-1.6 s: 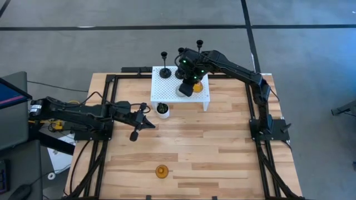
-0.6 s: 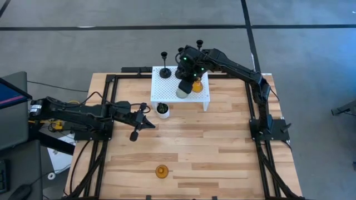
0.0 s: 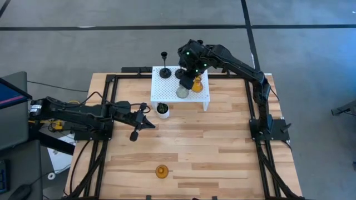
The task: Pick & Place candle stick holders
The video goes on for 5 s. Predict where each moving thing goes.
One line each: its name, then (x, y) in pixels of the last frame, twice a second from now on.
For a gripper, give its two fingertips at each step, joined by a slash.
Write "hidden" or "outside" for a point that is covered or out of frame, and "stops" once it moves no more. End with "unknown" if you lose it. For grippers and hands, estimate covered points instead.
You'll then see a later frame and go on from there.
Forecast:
robot's right gripper: (183, 79)/(184, 77) (185, 87)/(185, 87) (182, 91)/(182, 91) (185, 90)/(185, 90) (190, 89)/(190, 89) (189, 95)/(189, 95) (181, 96)/(181, 96) (182, 92)/(182, 92) (183, 89)/(183, 89) (183, 87)/(183, 87) (184, 85)/(184, 85)

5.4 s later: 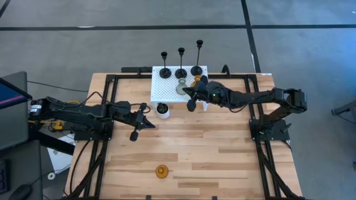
robot's left gripper: (155, 127)/(155, 127) (155, 127)/(155, 127) (155, 127)/(155, 127) (155, 127)/(155, 127) (155, 127)/(155, 127) (158, 117)/(158, 117) (167, 115)/(167, 115) (168, 112)/(168, 112) (171, 105)/(171, 105) (186, 94)/(186, 94) (194, 88)/(194, 88)
robot's right gripper: (183, 89)/(183, 89) (186, 85)/(186, 85) (185, 83)/(185, 83) (182, 91)/(182, 91) (179, 95)/(179, 95) (187, 97)/(187, 97) (196, 97)/(196, 97) (204, 97)/(204, 97) (207, 93)/(207, 93) (215, 84)/(215, 84) (217, 82)/(217, 82)

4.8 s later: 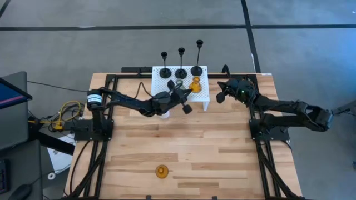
robot's left gripper: (193, 90)/(193, 90) (193, 84)/(193, 84) (193, 81)/(193, 81) (196, 84)/(196, 84) (182, 92)/(182, 92) (175, 87)/(175, 87) (176, 84)/(176, 84) (178, 83)/(178, 83) (175, 90)/(175, 90) (160, 104)/(160, 104) (154, 125)/(154, 125)
robot's right gripper: (217, 82)/(217, 82) (217, 83)/(217, 83) (216, 83)/(216, 83) (216, 83)/(216, 83) (216, 83)/(216, 83) (216, 83)/(216, 83) (216, 83)/(216, 83) (216, 83)/(216, 83) (216, 84)/(216, 84) (216, 87)/(216, 87) (214, 89)/(214, 89)

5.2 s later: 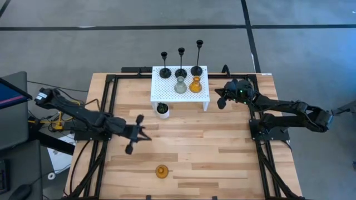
robot's left gripper: (151, 139)/(151, 139) (148, 147)/(148, 147) (144, 154)/(144, 154) (149, 146)/(149, 147) (150, 146)/(147, 152) (153, 144)/(148, 154) (156, 150)/(150, 159) (164, 161)/(157, 169) (164, 165)/(156, 173) (168, 168)/(160, 176) (167, 171)/(160, 178)

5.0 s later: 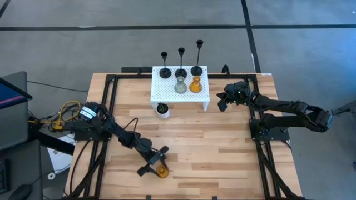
amber glass candle holder: (162, 171) (163, 171) (163, 166) (165, 151) (163, 120) (163, 91) (165, 84) stops
robot's left gripper: (167, 171)/(160, 178) (166, 172)/(161, 177) (170, 167)/(167, 171) (171, 148)/(169, 154) (164, 112)/(166, 118) (166, 84)/(169, 88) (167, 75)/(170, 79) stops

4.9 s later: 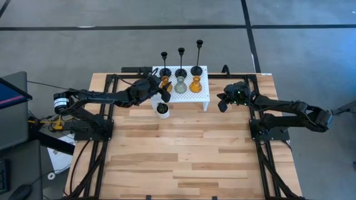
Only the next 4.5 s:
robot's left gripper: (166, 77)/(171, 82) (166, 76)/(172, 82) (165, 76)/(171, 85) (156, 86)/(161, 95) (154, 106)/(154, 106) (151, 123)/(151, 124) (147, 128)/(147, 128) stops
robot's right gripper: (217, 95)/(217, 95) (217, 95)/(217, 95) (218, 97)/(218, 97) (218, 97)/(218, 97) (217, 99)/(217, 99) (217, 99)/(217, 99) (218, 99)/(218, 99) (224, 95)/(224, 95) (223, 102)/(223, 102) (235, 102)/(235, 102)

